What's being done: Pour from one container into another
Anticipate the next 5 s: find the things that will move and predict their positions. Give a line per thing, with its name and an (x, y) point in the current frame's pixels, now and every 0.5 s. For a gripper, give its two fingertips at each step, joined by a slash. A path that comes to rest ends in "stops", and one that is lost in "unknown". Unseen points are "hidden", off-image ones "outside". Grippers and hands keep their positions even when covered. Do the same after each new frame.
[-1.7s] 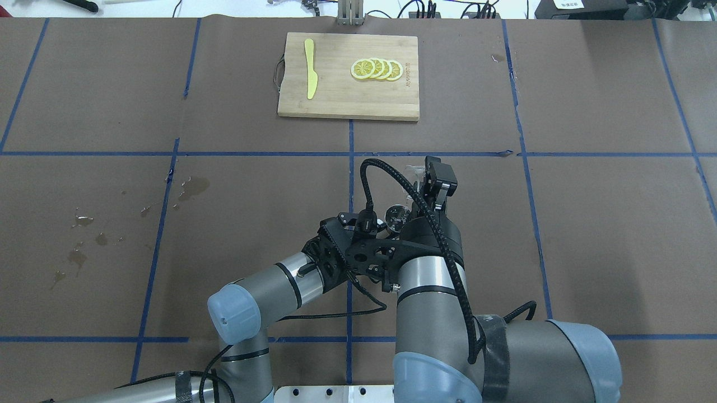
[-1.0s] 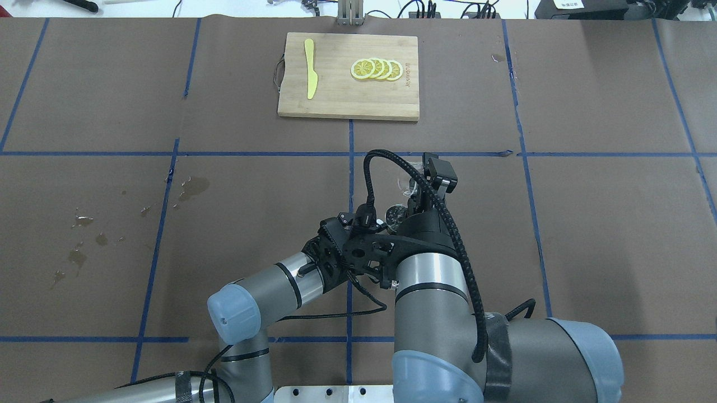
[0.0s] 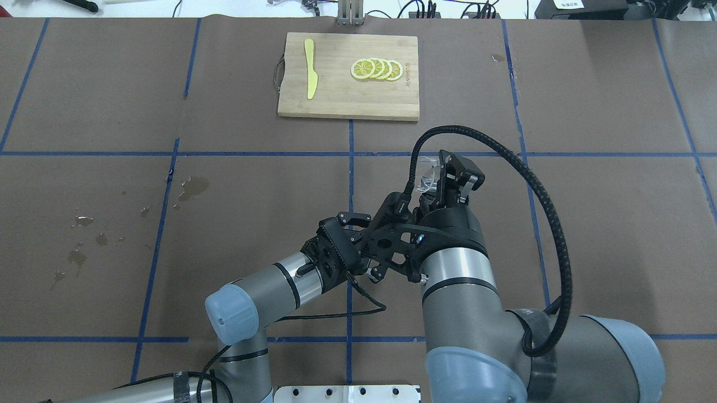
steel jigger: hidden (393, 221) (386, 217) (353, 200) (296, 173) (228, 171) (168, 179) (120, 187) (67, 188) (45, 191) (42, 196)
small clear glass cup: (427, 176) (444, 180) (458, 186) (474, 184) (485, 179) (488, 176) (490, 174) (493, 174) (493, 174) (491, 178) (490, 183)
robot's left gripper: (396, 223)/(402, 232) (394, 223)/(400, 232) (385, 218)/(391, 227) (358, 204)/(364, 213) (299, 172)/(308, 179) (238, 169)/(247, 175) (173, 177)/(183, 183) (129, 184)/(139, 188) (76, 185)/(86, 188) (53, 188)/(63, 190) (48, 190)/(58, 191)
robot's right gripper: (433, 177)/(449, 153) (440, 184)/(461, 161) (452, 189)/(475, 170) (466, 187)/(491, 169) (474, 179)/(500, 162) (477, 176)/(503, 159) (479, 177)/(505, 160) (480, 177)/(507, 161) (481, 177)/(508, 161) (479, 180)/(506, 164) (470, 187)/(497, 174)

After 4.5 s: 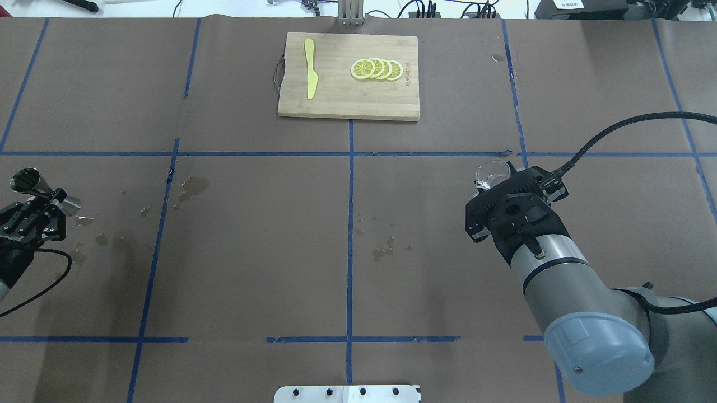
steel jigger: (43, 191) (42, 196) (40, 201) (39, 205) (54, 217) (60, 223) (63, 227) (65, 229) stops
small clear glass cup: (491, 178) (490, 184) (489, 189) (487, 195) stops
robot's left gripper: (52, 188)/(62, 190) (48, 191)/(58, 192) (46, 197)/(56, 198) (48, 204)/(58, 205) (61, 215)/(70, 216) (66, 221)/(76, 222) (69, 225)/(79, 226) (71, 227)/(81, 228) stops
robot's right gripper: (479, 181)/(506, 165) (469, 187)/(497, 175) (467, 192)/(493, 182) (474, 196)/(501, 187) stops

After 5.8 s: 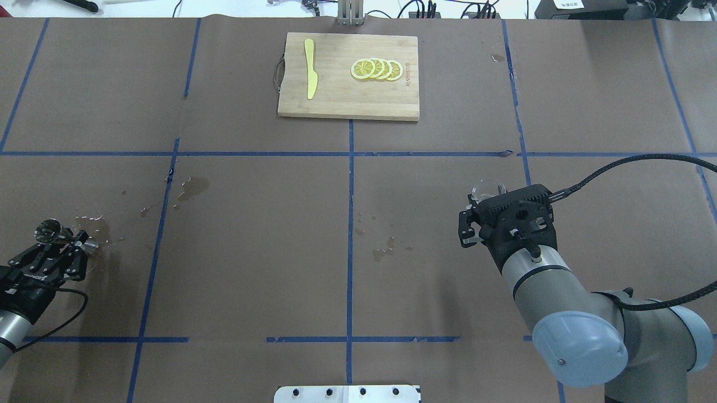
small clear glass cup: (485, 197) (485, 197) (485, 197) (485, 197) (485, 200) (486, 206) (486, 213) (496, 217) (523, 226) (537, 230) (546, 233)
robot's left gripper: (71, 230)/(86, 233) (65, 231)/(90, 235) (49, 239)/(89, 248) (33, 266)/(71, 278) outside/(28, 304) outside outside outside outside outside outside
robot's right gripper: (471, 196)/(497, 188) (470, 196)/(497, 188) (470, 196)/(497, 188) (471, 196)/(498, 188) (472, 199)/(498, 192) (467, 208)/(493, 202) (468, 213)/(494, 209) (478, 215)/(504, 212) (505, 219)/(530, 218) (524, 227)/(546, 226) (534, 229)/(557, 227)

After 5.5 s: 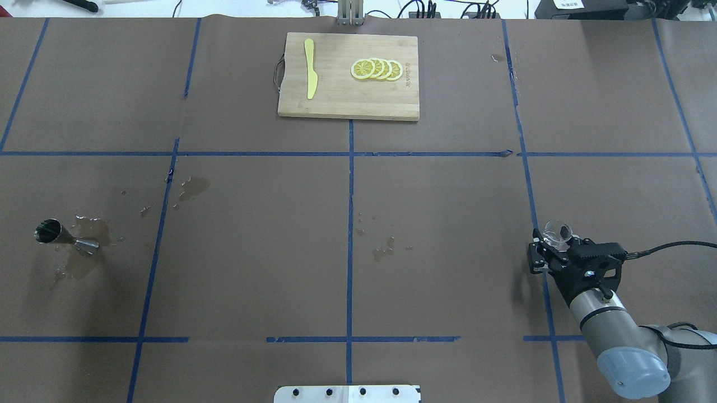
robot's right gripper: (535, 230)/(559, 228) (531, 235)/(566, 232) (543, 253)/(581, 249) (569, 288)/(608, 281) (629, 282)/(669, 277) (711, 223)/outside outside outside stops

